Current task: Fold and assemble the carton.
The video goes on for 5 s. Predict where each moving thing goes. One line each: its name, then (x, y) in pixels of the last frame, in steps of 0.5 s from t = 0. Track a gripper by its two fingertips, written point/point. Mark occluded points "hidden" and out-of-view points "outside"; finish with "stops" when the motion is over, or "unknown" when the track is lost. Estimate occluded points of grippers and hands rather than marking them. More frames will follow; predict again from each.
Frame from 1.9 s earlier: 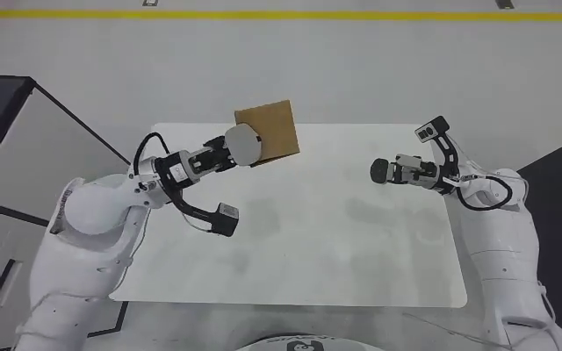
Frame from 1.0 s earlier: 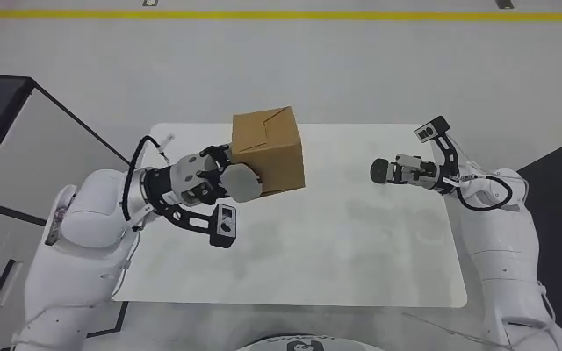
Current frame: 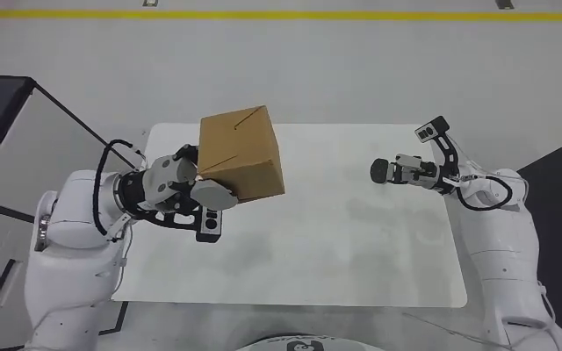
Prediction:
brown cardboard carton: (240, 155) (256, 145) (263, 136) (268, 137) (271, 150) (273, 155) (279, 161) (284, 167) (283, 179) (282, 187) (291, 188)
robot's left gripper: (233, 192)/(234, 140) (250, 169)/(248, 137) (258, 134)/(262, 145) (261, 136)/(266, 162) (256, 137)/(269, 174) (260, 129)/(272, 174) (275, 141)/(283, 182) (277, 147)/(284, 185) (272, 164)/(276, 197) (274, 171)/(277, 203) (285, 176)/(287, 206)

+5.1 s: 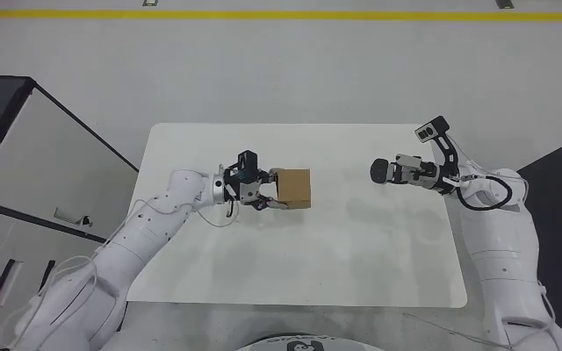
robot's left gripper: (287, 174)/(289, 205) (285, 176)/(288, 206) (288, 179)/(290, 209) (291, 179)/(293, 208) (287, 181)/(291, 208) (289, 185)/(292, 212) (289, 186)/(293, 212) (285, 182)/(289, 219) (276, 177)/(282, 219) (261, 169)/(270, 212) (254, 165)/(261, 212)

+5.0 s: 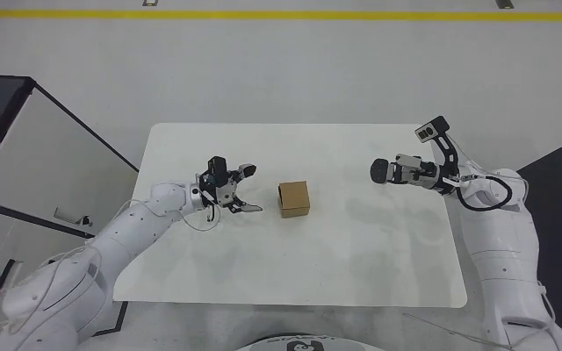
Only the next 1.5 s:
robot's left gripper: (254, 165)/(261, 212) (246, 169)/(253, 219) (234, 170)/(241, 223) (234, 170)/(241, 223)

